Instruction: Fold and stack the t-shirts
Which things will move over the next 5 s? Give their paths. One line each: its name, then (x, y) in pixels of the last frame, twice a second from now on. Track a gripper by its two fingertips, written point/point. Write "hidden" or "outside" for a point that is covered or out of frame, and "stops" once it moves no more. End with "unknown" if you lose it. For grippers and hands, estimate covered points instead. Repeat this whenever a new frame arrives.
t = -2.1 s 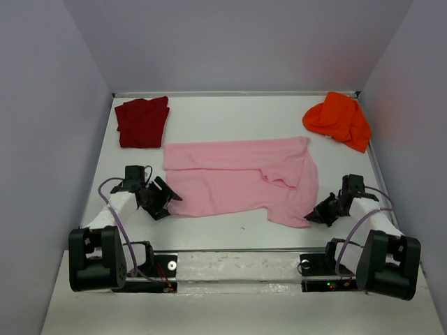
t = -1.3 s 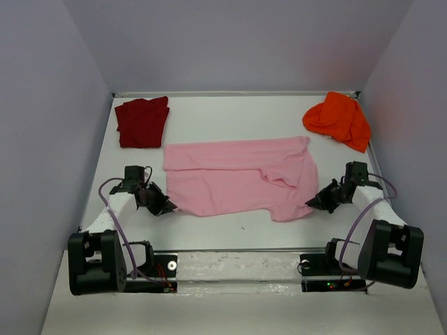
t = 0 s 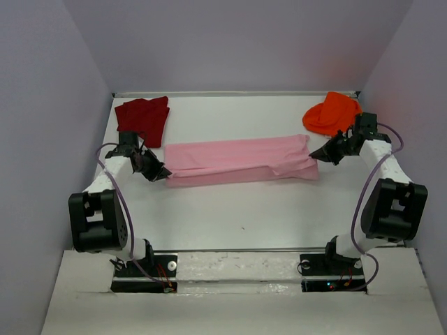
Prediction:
pink t-shirt: (242, 161) (240, 159) (236, 154) (233, 152) (231, 151) (231, 151) (231, 151) (231, 151) (231, 151) (231, 154) (230, 156)
left gripper: (172, 172)/(170, 175) (170, 166)/(168, 168) (167, 147)/(166, 149) (167, 142)/(165, 143) (168, 138)/(164, 141) (172, 137)/(162, 144) (175, 135)/(159, 147) (177, 128)/(160, 140) (191, 133)/(175, 144) (202, 138)/(187, 149) (199, 141)/(184, 154)
right gripper: (308, 155)/(309, 156) (307, 145)/(308, 147) (303, 142)/(305, 144) (298, 140)/(299, 142) (293, 137)/(296, 141) (289, 134)/(296, 143) (285, 132)/(296, 145) (287, 131)/(294, 137) (283, 144)/(285, 145) (277, 158)/(279, 160) (276, 163)/(278, 164)

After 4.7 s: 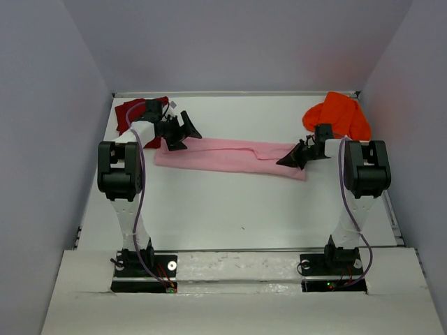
left gripper: (202, 137)/(186, 149) (197, 143)/(182, 157) (194, 143)/(182, 161) (192, 136)/(184, 155) (192, 131)/(184, 151) (192, 131)/(184, 150) (192, 129)/(183, 147) (192, 120)/(183, 137) (193, 111)/(183, 128) (196, 121)/(185, 136) (202, 142)/(189, 154)

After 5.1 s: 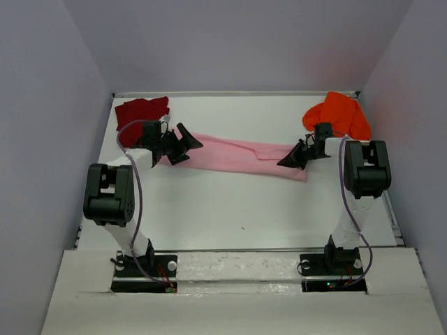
pink t-shirt: (227, 154) (233, 152) (233, 159) (232, 166) (230, 167) (230, 167) (230, 165) stops
left gripper: (203, 146)/(189, 158) (205, 145)/(194, 157) (201, 161)/(188, 175) (197, 171)/(181, 184) (209, 157)/(192, 168) (212, 151)/(195, 160) (211, 152)/(194, 160) (210, 153)/(193, 161) (210, 154)/(192, 161) (208, 158)/(192, 165) (210, 158)/(193, 165)
right gripper: (277, 164)/(279, 165) (278, 166)/(280, 167) (284, 173)/(286, 175) (289, 177)/(292, 179) (281, 174)/(283, 175) (259, 178)/(261, 179) (249, 164)/(252, 165) (246, 162)/(248, 164) (246, 161)/(248, 162) (247, 158)/(249, 159) (253, 156)/(255, 157)

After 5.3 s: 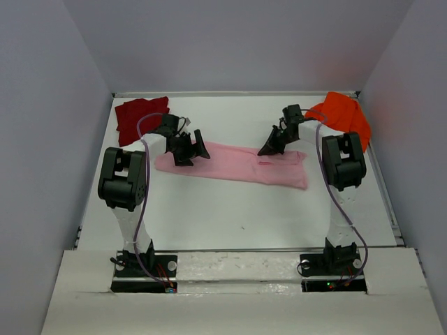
pink t-shirt: (231, 164) (232, 161) (232, 159) (230, 161) (228, 163) (227, 162) (226, 162) (217, 165) (216, 163) (205, 168) (201, 170)
left gripper: (210, 158)/(193, 165) (210, 160)/(193, 166) (207, 158)/(190, 164) (201, 152)/(182, 158) (194, 148)/(174, 154) (191, 160)/(172, 167) (191, 166)/(172, 172) (199, 186)/(179, 191) (213, 202)/(190, 205) (235, 214)/(210, 214) (213, 209)/(188, 210)
right gripper: (257, 154)/(259, 156) (258, 147)/(260, 149) (261, 148)/(264, 150) (269, 161)/(271, 163) (276, 174)/(278, 175) (276, 171)/(278, 172) (275, 170)/(277, 171) (270, 157)/(272, 158) (264, 137)/(266, 138) (249, 137)/(251, 138) (248, 139)/(250, 140)

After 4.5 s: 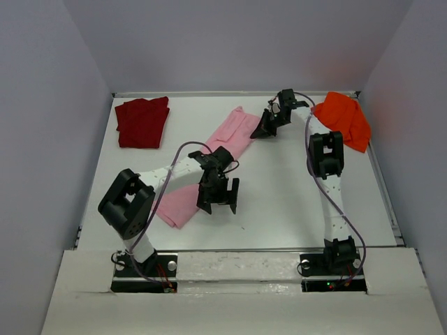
pink t-shirt: (205, 168) (201, 170) (199, 172) (200, 174) (214, 182) (222, 184) stops
left gripper: (235, 214)/(210, 214) (213, 209)/(188, 210) (201, 210)/(176, 212) (203, 221)/(179, 221) (237, 231)/(214, 230) (258, 232)/(234, 229) (246, 214)/(223, 214) (220, 191)/(199, 196) (214, 215)/(195, 221) (213, 231)/(193, 237) (215, 233)/(196, 239)
right gripper: (249, 137)/(251, 138) (248, 139)/(250, 140) (247, 138)/(249, 139) (248, 133)/(250, 134) (241, 133)/(242, 135) (235, 131)/(236, 133) (246, 130)/(249, 134) (265, 146)/(271, 154) (270, 205)/(278, 214) (267, 226)/(278, 233) (252, 237)/(265, 242)

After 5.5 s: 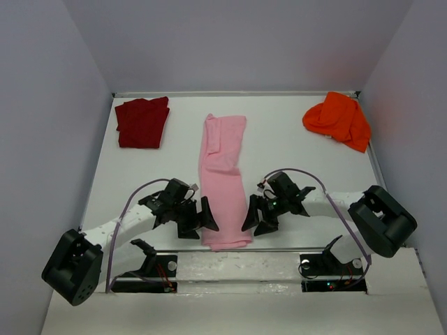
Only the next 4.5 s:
pink t-shirt: (224, 183) (224, 183) (224, 183) (224, 183) (224, 183) (224, 183) (224, 183) (224, 181) (224, 172) (223, 170)
left gripper: (219, 230)/(200, 239) (221, 235)/(203, 244) (225, 238)/(208, 249) (228, 238)/(210, 249) (229, 239)/(212, 249) (226, 244)/(216, 249) (221, 250)/(218, 251) (222, 247)/(219, 249) (230, 228)/(228, 230) (223, 225)/(221, 227)
right gripper: (242, 230)/(254, 235) (239, 229)/(251, 233) (240, 231)/(251, 235) (242, 233)/(251, 237) (242, 233)/(251, 237) (244, 234)/(250, 237) (245, 235)/(250, 237) (245, 233)/(247, 235) (238, 220)/(240, 221) (239, 215)/(241, 216)

